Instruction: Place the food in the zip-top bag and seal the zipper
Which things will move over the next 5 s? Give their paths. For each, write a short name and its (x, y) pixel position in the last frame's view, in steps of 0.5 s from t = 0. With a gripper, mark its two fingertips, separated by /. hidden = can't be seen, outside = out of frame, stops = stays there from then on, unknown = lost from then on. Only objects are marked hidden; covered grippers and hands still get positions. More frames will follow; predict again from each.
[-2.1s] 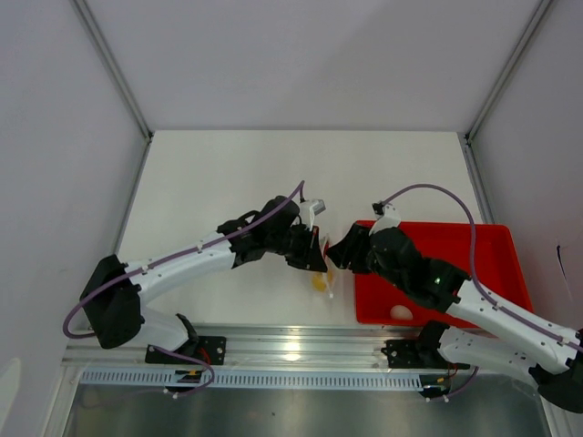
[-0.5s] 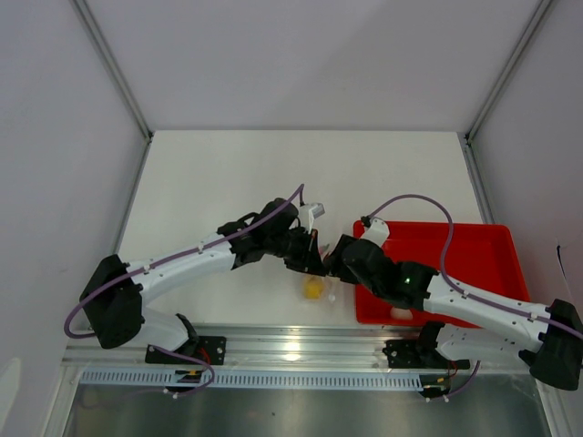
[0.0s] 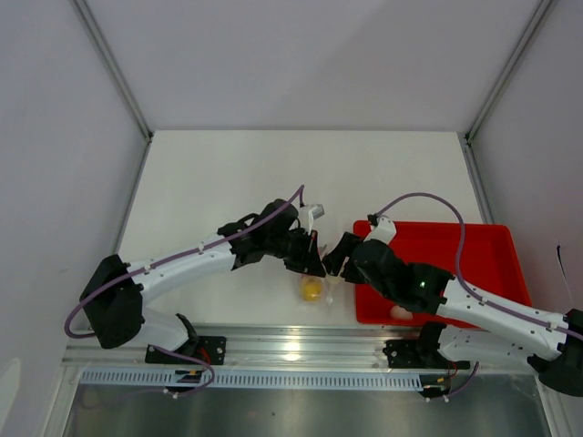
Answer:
clear zip-top bag: (320, 273) (320, 273) (321, 273) (324, 271) (320, 264) (318, 259) (324, 251) (308, 251) stops
brown egg: (401, 313) (401, 313) (401, 313) (401, 313) (401, 313) (401, 313) (401, 313) (400, 313) (391, 314) (379, 317) (378, 319)
white egg: (331, 275) (329, 274) (328, 275) (327, 273) (321, 264) (318, 260) (324, 253) (309, 254) stops
yellow round fruit: (312, 289) (314, 288) (315, 289) (319, 288) (317, 279) (315, 276) (323, 268) (304, 269) (300, 269) (300, 269) (308, 271)
red chili pepper: (313, 268) (315, 266) (317, 265) (325, 260) (319, 254) (318, 250) (327, 242) (309, 242) stops
robot's left gripper: (325, 274)/(325, 274) (326, 273)/(326, 273) (327, 274)/(327, 274) (327, 270)/(327, 270) (317, 266)/(317, 266) (316, 259)/(316, 259) (314, 253)/(314, 253) (307, 251)/(307, 251) (309, 248)/(309, 248) (307, 250)/(307, 250) (306, 253)/(306, 253)
robot's right gripper: (324, 259)/(344, 264) (329, 266)/(345, 270) (328, 269)/(334, 271) (333, 266)/(338, 267) (389, 245)/(420, 263) (396, 257)/(425, 276) (387, 271)/(413, 290) (386, 288)/(414, 307) (380, 305)/(404, 322) (378, 309)/(390, 317) (368, 288)/(385, 297)

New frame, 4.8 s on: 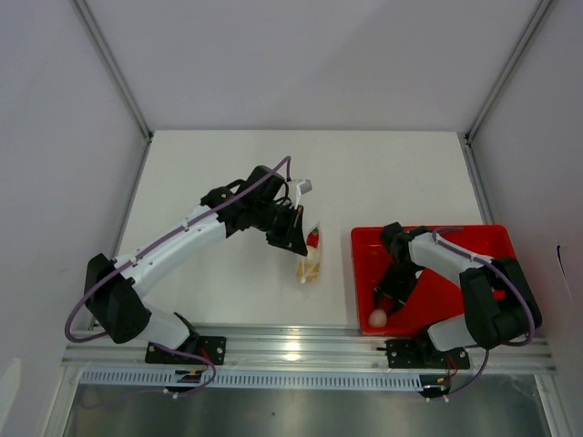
brown egg: (377, 319) (378, 319) (379, 319) (374, 317) (373, 310) (376, 301) (369, 317) (371, 317) (372, 317) (370, 320) (368, 314)
yellow round fruit: (308, 271) (308, 271) (301, 273) (299, 274) (299, 275) (300, 276) (300, 277) (300, 276) (301, 278) stops
robot's right gripper: (377, 308)/(387, 314) (369, 286)/(391, 297) (369, 308)/(392, 319) (365, 313)/(386, 323) (364, 303)/(377, 310) (376, 291)/(385, 296) (373, 277)/(390, 286) (366, 310)/(387, 319) (361, 313)/(381, 323) (362, 313)/(373, 319) (369, 293)/(384, 300)

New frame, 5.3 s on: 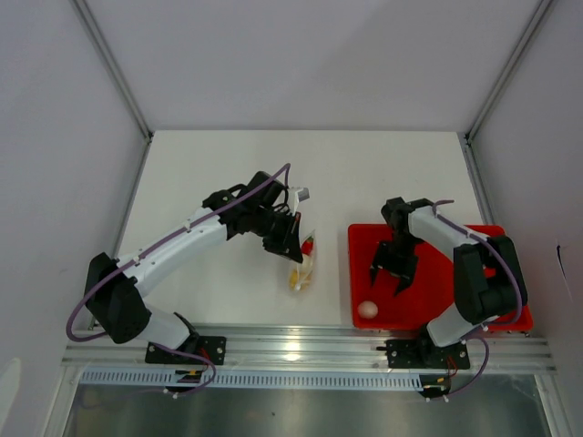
clear zip-top bag: (302, 260) (302, 260) (302, 260) (303, 261) (301, 262) (301, 263) (301, 264) (302, 268) (301, 269) (304, 272) (304, 282)
brown egg: (367, 310) (372, 316) (371, 313) (367, 312) (366, 310) (365, 303) (369, 281) (361, 261) hidden hidden hidden
white egg: (304, 264) (305, 263) (305, 263) (305, 264) (304, 265) (304, 266) (304, 266) (305, 269) (303, 270) (303, 273) (303, 279)
yellow round fruit: (298, 280) (299, 279) (300, 279) (299, 279) (298, 281) (298, 282) (297, 283) (297, 286) (297, 286) (299, 290) (299, 300)
red chili pepper: (305, 252) (305, 252) (306, 252) (305, 253) (304, 254) (304, 255) (302, 256) (302, 261) (300, 261) (299, 265) (296, 274)
robot's left gripper: (301, 260)/(301, 260) (302, 260)/(302, 260) (302, 260)/(302, 260) (301, 261)/(301, 261) (300, 262)/(300, 262) (299, 262)/(299, 262) (300, 262)/(300, 262) (306, 268)/(306, 268) (310, 267)/(310, 267) stops
robot's right gripper: (374, 286)/(393, 294) (369, 301)/(394, 312) (360, 300)/(383, 312) (361, 306)/(382, 318) (354, 311)/(372, 320) (353, 309)/(367, 317) (367, 280)/(382, 286) (360, 257)/(375, 261) (330, 249)/(344, 250) (316, 244)/(329, 245) (309, 253)/(323, 256)

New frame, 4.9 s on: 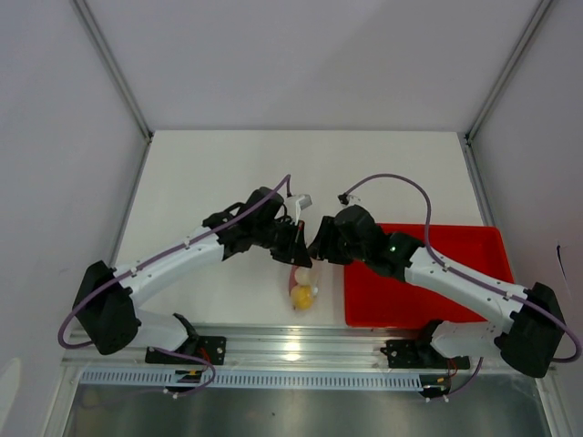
clear zip-top bag: (305, 278) (299, 295) (306, 306) (306, 306) (306, 306) (306, 306) (306, 306) (306, 305) (307, 300) (307, 290) (305, 285)
white egg: (303, 276) (300, 290) (311, 300) (311, 300) (311, 300) (311, 300) (311, 300) (310, 299) (309, 293) (310, 283) (309, 280)
yellow round fruit: (302, 297) (292, 310) (295, 317) (295, 317) (295, 317) (295, 317) (296, 317) (295, 313) (292, 303) (290, 286) (289, 279)
red chili pepper: (297, 270) (293, 285) (294, 297) (294, 297) (294, 297) (294, 297) (296, 296) (297, 292) (298, 283) (296, 272) (294, 267)
robot's left gripper: (312, 265)/(312, 265) (312, 265)/(312, 265) (314, 260)/(314, 260) (310, 273)/(310, 273) (303, 277)/(304, 277) (297, 278)/(299, 279) (300, 309)/(300, 309) (302, 330)/(302, 330) (296, 321)/(296, 321) (289, 301)/(289, 301) (285, 289)/(285, 289)
robot's right gripper: (309, 251)/(323, 253) (311, 256)/(326, 258) (323, 261)/(337, 262) (378, 260)/(391, 268) (364, 260)/(377, 267) (357, 251)/(383, 264) (329, 245)/(359, 253) (318, 255)/(348, 262) (310, 266)/(340, 272) (299, 269)/(329, 280) (303, 269)/(331, 285)

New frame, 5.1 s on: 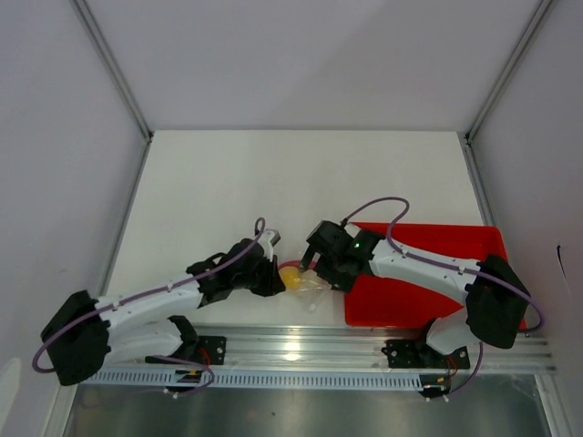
clear zip-top bag: (304, 284) (304, 282) (298, 281) (295, 277) (293, 272) (291, 266) (290, 252) (288, 252) (283, 255) (282, 260) (281, 264)
white egg: (309, 280) (309, 278) (304, 275) (301, 271) (298, 267) (295, 262) (294, 251) (290, 252) (285, 254) (285, 259) (284, 264)
yellow round fruit: (289, 278) (290, 278) (284, 276) (281, 275) (279, 275) (278, 273) (283, 267) (283, 267) (278, 272) (276, 277) (275, 282)
red chili pepper: (294, 266) (296, 265) (293, 263) (290, 260) (287, 258) (285, 254) (287, 240) (283, 242) (278, 245) (278, 250) (273, 260)
robot's left gripper: (284, 287)/(284, 287) (283, 262)/(283, 262) (286, 259)/(286, 259) (285, 257)/(285, 257) (272, 266)/(272, 266) (271, 261)/(271, 261) (281, 249)/(287, 250) (280, 237)/(290, 239) (282, 237)/(293, 238) (284, 242)/(291, 243) (291, 246)/(291, 246)
robot's right gripper: (303, 271)/(331, 286) (308, 280)/(334, 293) (307, 280)/(325, 289) (302, 283)/(319, 290) (310, 275)/(312, 275) (308, 264)/(308, 264) (296, 249)/(296, 249) (290, 250)/(290, 250) (286, 252)/(286, 252) (286, 252)/(286, 252) (289, 254)/(291, 253)

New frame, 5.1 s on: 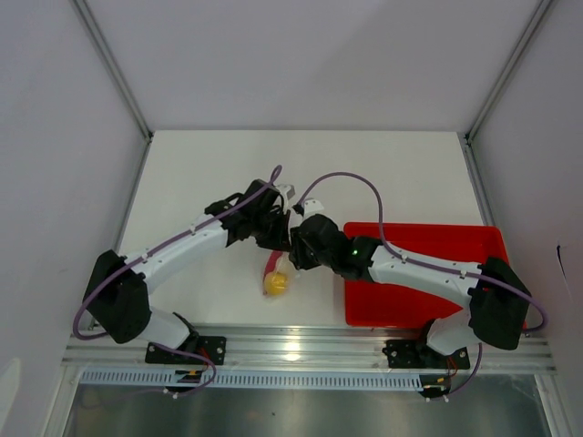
clear zip-top bag: (281, 265) (278, 268) (281, 268) (282, 270) (282, 270) (283, 270) (284, 271) (287, 272) stops
brown egg: hidden hidden (372, 251) (372, 251) (370, 252) (368, 252) (363, 256) (347, 256) hidden hidden hidden
white egg: (284, 265) (282, 268) (283, 268) (284, 270) (285, 270) (285, 271) (285, 271) (289, 273) stops
red chili pepper: (272, 261) (279, 258) (283, 259) (284, 261) (285, 261) (285, 261) (286, 261) (289, 263) (287, 266) (277, 270) (275, 271)
robot's left gripper: (290, 249)/(290, 249) (287, 253)/(287, 253) (290, 254)/(290, 254) (290, 257)/(290, 257) (290, 258)/(290, 258) (290, 258)/(290, 258) (291, 259)/(291, 259) (297, 261)/(297, 261) (297, 259)/(297, 259) (293, 264)/(293, 264) (300, 257)/(300, 257)
robot's right gripper: (291, 256)/(298, 254) (313, 245)/(345, 246) (367, 235)/(396, 251) (367, 241)/(390, 259) (363, 242)/(381, 258) (365, 244)/(376, 254) (360, 248)/(373, 257) (321, 250)/(336, 253) (299, 254)/(313, 256) (294, 261)/(309, 263) (293, 266)/(307, 268)

